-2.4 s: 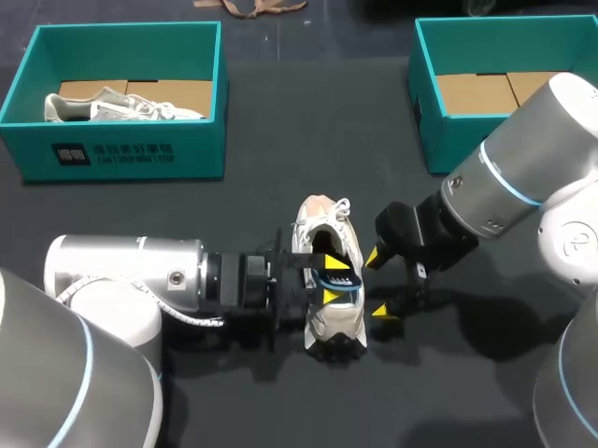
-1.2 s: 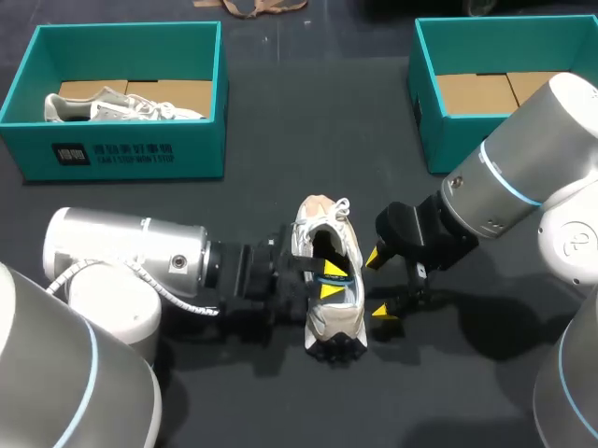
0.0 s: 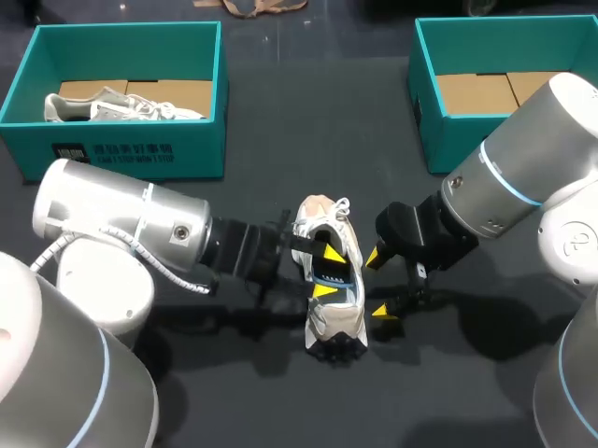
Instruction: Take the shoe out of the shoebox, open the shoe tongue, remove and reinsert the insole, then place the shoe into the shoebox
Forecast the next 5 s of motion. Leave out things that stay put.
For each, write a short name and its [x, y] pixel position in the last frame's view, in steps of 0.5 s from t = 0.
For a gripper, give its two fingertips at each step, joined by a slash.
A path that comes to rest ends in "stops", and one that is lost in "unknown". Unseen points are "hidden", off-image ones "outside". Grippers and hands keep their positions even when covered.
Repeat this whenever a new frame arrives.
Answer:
robot's left gripper: [342, 267]/[336, 289] [327, 271]/[316, 293] [299, 269]/[283, 289] [248, 251]/[248, 251] [264, 250]/[264, 250] [287, 259]/[287, 259] [311, 265]/[311, 265] [322, 287]/[322, 287] [324, 303]/[324, 303] [344, 307]/[344, 307] [338, 325]/[338, 325]
robot's right gripper: [376, 318]/[370, 274] [392, 312]/[388, 268] [443, 309]/[434, 263] [449, 305]/[440, 259] [449, 305]/[440, 259] [449, 305]/[440, 260] [449, 305]/[440, 260] [464, 305]/[454, 260] [474, 306]/[463, 261] stops

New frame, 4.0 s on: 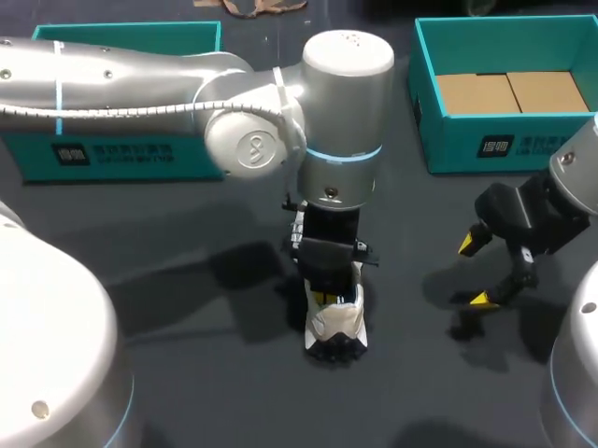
robot's left gripper: [324, 303]/[324, 303] [344, 307]/[344, 307] [338, 325]/[338, 325] [338, 309]/[338, 309] [340, 315]/[340, 315] [338, 298]/[338, 298] [335, 292]/[335, 292] [335, 276]/[324, 276] [354, 276]/[308, 279] [361, 262]/[308, 267] [350, 242]/[314, 247]

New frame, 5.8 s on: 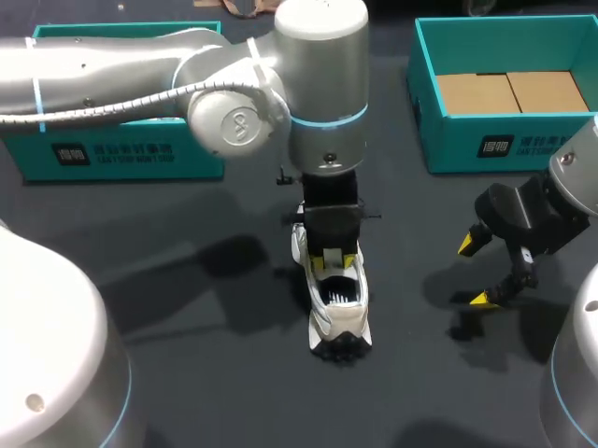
robot's left gripper: [340, 263]/[322, 265] [341, 254]/[322, 256] [347, 262]/[327, 265] [346, 244]/[289, 256] [343, 244]/[289, 269] [337, 255]/[302, 298] [334, 263]/[314, 313] [339, 292]/[333, 343] [345, 305]/[347, 356] [347, 314]/[354, 359] [343, 329]/[348, 354]

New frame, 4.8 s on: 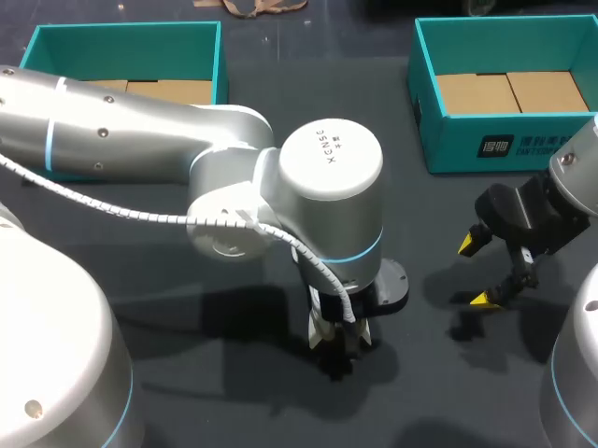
beige and white sneaker: [332, 277] [333, 255] [325, 221] [283, 138] [267, 101] [218, 53] [148, 19] [119, 7] [74, 2] [62, 1] [83, 4]
robot's left gripper: [345, 322]/[351, 357] [345, 335]/[347, 344] [332, 290]/[332, 300] [282, 205]/[282, 214] [268, 185]/[266, 194] [206, 106]/[204, 114] [131, 61]/[128, 68] [98, 43]/[94, 49] [60, 34]/[57, 40] [25, 27]/[18, 33] [27, 26]/[17, 29]

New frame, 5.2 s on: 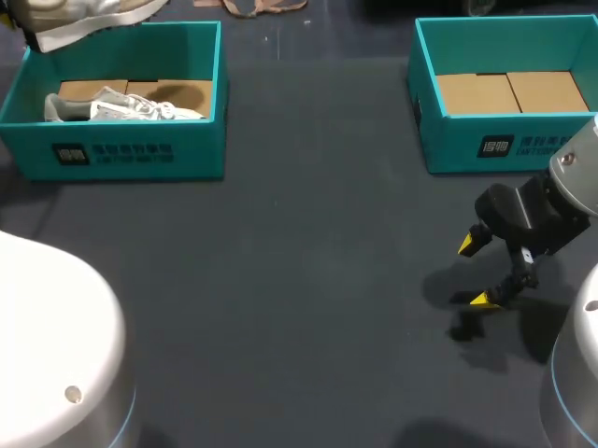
beige and white sneaker: [92, 6] [104, 14] [111, 21] [117, 36] [125, 58] [132, 72] [136, 75] [138, 79] stops
robot's left gripper: [23, 25]/[13, 27] [28, 14]/[18, 14] [37, 34]/[27, 34] [50, 45]/[41, 45] [55, 63]/[46, 63] [64, 76]/[55, 76] [68, 77]/[60, 76] [75, 83]/[66, 82] [87, 83]/[61, 80] [89, 57]/[50, 55] [78, 66]/[37, 64]

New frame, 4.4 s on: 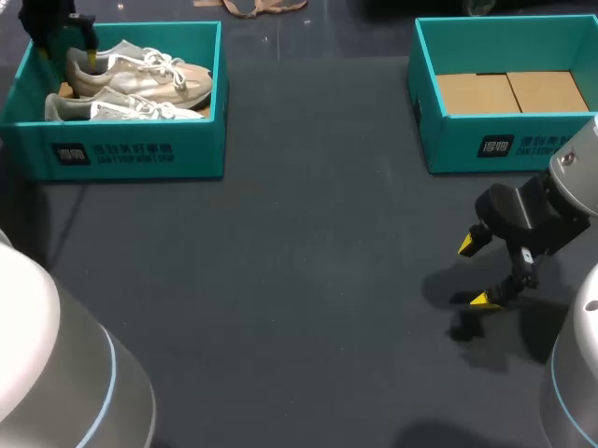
white sneaker with navy logo: [124, 121] [124, 121] [124, 121] [124, 121] [124, 121] [124, 121] [129, 120] [114, 95] [99, 57] [114, 44] [152, 62]
robot's left gripper: [90, 62]/[53, 60] [80, 61]/[40, 59] [64, 88]/[21, 87] [69, 105]/[25, 105] [75, 120]/[33, 120] [75, 129]/[43, 128] [61, 129]/[52, 128] [45, 109]/[38, 109] [25, 64]/[18, 64] [19, 32]/[12, 31] [64, 58]/[56, 57]

